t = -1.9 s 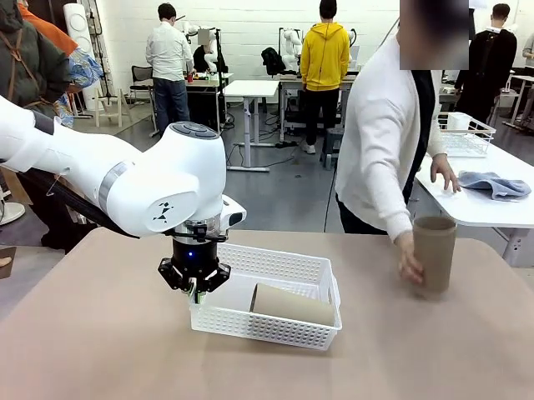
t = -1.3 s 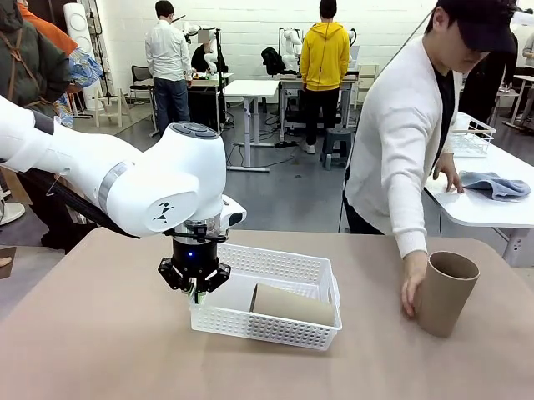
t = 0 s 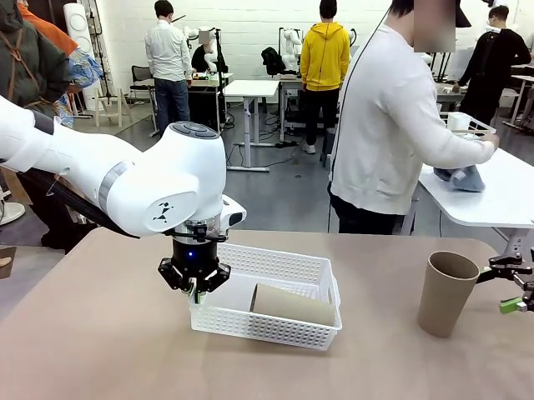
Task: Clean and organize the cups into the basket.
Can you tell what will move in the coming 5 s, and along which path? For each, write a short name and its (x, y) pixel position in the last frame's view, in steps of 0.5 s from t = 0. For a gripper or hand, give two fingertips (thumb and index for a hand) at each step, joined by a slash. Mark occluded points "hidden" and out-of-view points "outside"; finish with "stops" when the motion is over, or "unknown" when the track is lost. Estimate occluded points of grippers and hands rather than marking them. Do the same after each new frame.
brown cup: (446, 293) (446, 293) (442, 292) (439, 293) (436, 294) (432, 293) (434, 284) (457, 240) (482, 189) (454, 178) (394, 166)
mint green cup: hidden hidden hidden hidden (461, 98) (469, 115) (468, 124) (469, 124) (469, 125) (471, 126) hidden
blue cloth: (461, 167) (459, 150) (461, 127) (466, 112) (470, 111) (469, 132) (468, 140) (466, 141) (466, 140) (467, 141) hidden
hand on the right: (489, 136)/(496, 140) (462, 138)/(472, 138) outside outside (467, 106)/(476, 105) (466, 122)/(480, 120) (466, 127)/(481, 125) (466, 126)/(482, 123) (467, 127)/(482, 125) outside outside
hand on the left: outside (446, 123)/(457, 127) outside outside outside (455, 116)/(470, 105) (457, 118)/(473, 111) (456, 119)/(471, 112) (458, 119)/(473, 111) (460, 121)/(475, 114) outside
robot's right gripper: (475, 281)/(500, 309) (453, 287)/(473, 311) (434, 289)/(456, 311) (433, 298)/(461, 321) (422, 302)/(451, 325) (407, 311)/(423, 323) (407, 305)/(433, 324) (438, 248)/(459, 266) (459, 215)/(475, 228) (460, 214)/(477, 228) (396, 192)/(401, 204)

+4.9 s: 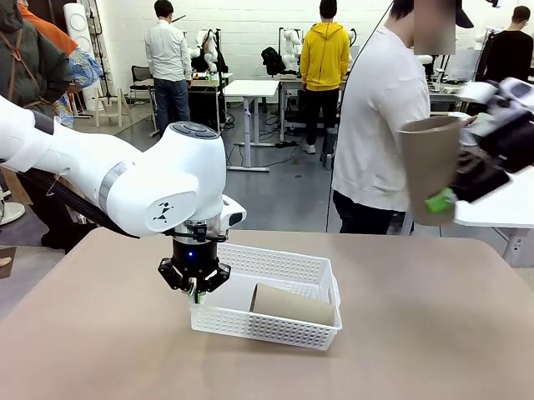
brown cup: (431, 170) (359, 192) (316, 224) (297, 243) (292, 252) (288, 259) (282, 274) (285, 280) stops
mint green cup: (473, 126) hidden hidden hidden hidden hidden hidden hidden hidden hidden (480, 115)
blue cloth: (467, 141) hidden (469, 145) (462, 144) (459, 150) (454, 145) (455, 144) (458, 148) (457, 147) hidden (459, 131)
hand on the right: outside outside (477, 136)/(489, 134) outside outside outside outside outside (467, 127)/(476, 124) outside (467, 111)/(477, 108)
robot's right gripper: (417, 194)/(426, 208) (350, 231)/(347, 240) (327, 248)/(325, 255) (310, 260)/(310, 267) (304, 268)/(308, 276) (299, 274)/(305, 282) (300, 273)/(308, 281) (300, 269)/(309, 277) (310, 237)/(323, 248) (403, 196)/(430, 222) (514, 219)/outside

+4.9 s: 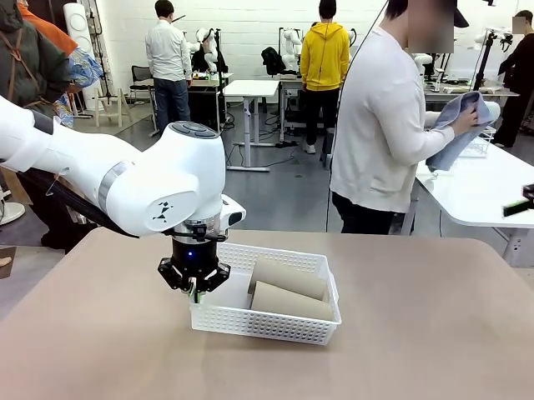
mint green cup: (481, 114) (473, 119) (468, 121) (466, 139) (438, 258) (444, 269) (449, 279) (455, 290) stops
blue cloth: (460, 129) (458, 138) (481, 176) (484, 182) (484, 182) (484, 182) (484, 181) (484, 181) (483, 146) (486, 132) (470, 153)
hand on the right: (466, 108)/(476, 105) (471, 123)/(481, 119) (499, 179)/(510, 177) (458, 151)/(472, 154) (421, 264)/(426, 287) (438, 229)/(444, 244) (455, 194)/(462, 201) (472, 158)/(480, 158) (507, 130)/(514, 134) (527, 100)/(532, 104) (519, 132)/(524, 138)
hand on the left: outside outside (464, 115)/(470, 125) (451, 130)/(482, 146) (432, 186)/(451, 194) outside outside outside (455, 107)/(460, 105) (473, 89)/(478, 86) (481, 102)/(487, 102)
robot's right gripper: (502, 212)/outside (516, 240)/outside (507, 248)/outside (511, 248)/outside (511, 248)/outside (511, 248)/outside (510, 251)/outside (504, 276)/(529, 297) (489, 287)/(510, 307) (464, 286)/(487, 307) (450, 295)/(477, 317)

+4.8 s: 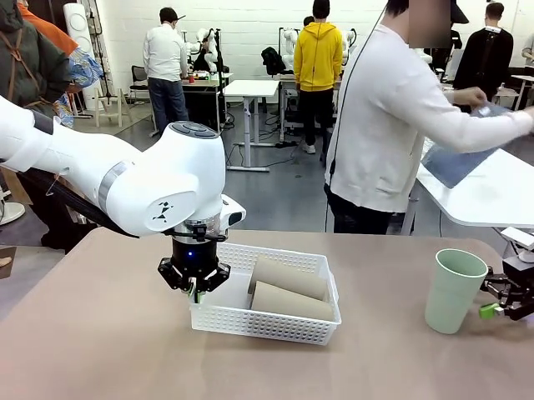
mint green cup: (455, 290) (455, 290) (455, 290) (457, 291) (467, 276) (488, 220) (484, 217) (486, 219) (389, 205) (321, 222) (303, 245)
blue cloth: (467, 145) (474, 165) (479, 182) (476, 182) (473, 182) (474, 182) (477, 183) stops
hand on the right: (530, 116)/(532, 122) (504, 156)/(509, 162) (485, 184)/(491, 190) (486, 170)/(492, 175) (475, 168)/(482, 171) (516, 177)/(525, 181) outside (466, 195)/(476, 200) (479, 197)/(496, 206) (482, 198)/(498, 206) (484, 199)/(500, 207)
hand on the left: (481, 102)/(487, 102) outside outside outside (436, 167)/(443, 169) (457, 176)/(466, 178) (451, 181)/(459, 183) (443, 168)/(450, 168) stops
robot's right gripper: (454, 291)/(479, 312) (445, 300)/(473, 323) (432, 302)/(460, 326) (435, 316)/(439, 319) (438, 293)/(462, 313) (457, 241)/(476, 255) (456, 239)/(474, 252) (455, 240)/(473, 253) (383, 218)/(391, 236) (333, 250)/(334, 264) (318, 258)/(319, 270)

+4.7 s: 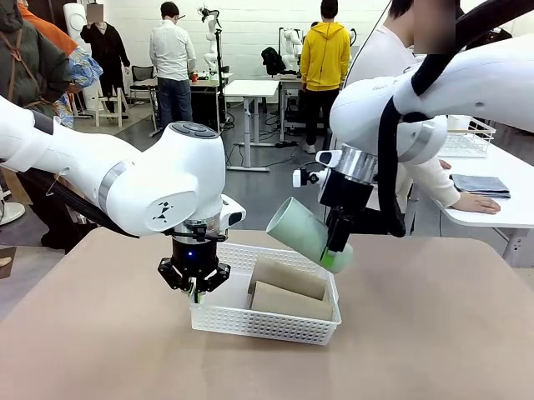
mint green cup: (308, 235) (300, 252) (294, 266) (292, 271) stops
robot's right gripper: (325, 253)/(326, 266) (315, 265)/(317, 278) (310, 275)/(314, 290) (309, 273)/(314, 289) (322, 240)/(332, 259) (394, 222)/(414, 250) (457, 233)/(482, 263) (454, 233)/(472, 259) (456, 233)/(475, 259) stops

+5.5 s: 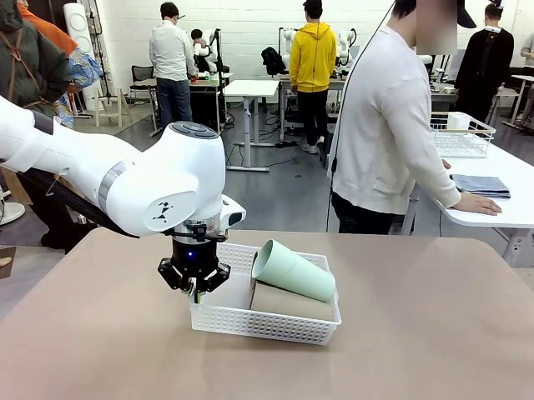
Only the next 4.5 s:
white perforated basket: (266, 294) (266, 294) (266, 294) (266, 294) (246, 291) (196, 283) (146, 275) (127, 276) (116, 278) (116, 278)
brown cup: (290, 305) (290, 305) (290, 305) (290, 305) (269, 302) (217, 294) (165, 286) (145, 285) (134, 287) (134, 287)
mint green cup: (292, 272) (292, 272) (292, 272) (292, 272) (273, 269) (224, 261) (175, 253) (155, 252) (143, 253) (143, 253)
robot's left gripper: (196, 301)/(193, 301) (196, 301)/(193, 301) (196, 301)/(193, 301) (196, 301)/(193, 301) (195, 301)/(192, 301) (121, 288)/(118, 288) (75, 280)/(72, 280) (53, 290)/(45, 289) (57, 285)/(32, 285) (62, 282)/(23, 282)
robot's right gripper: (532, 239)/outside outside outside outside stops

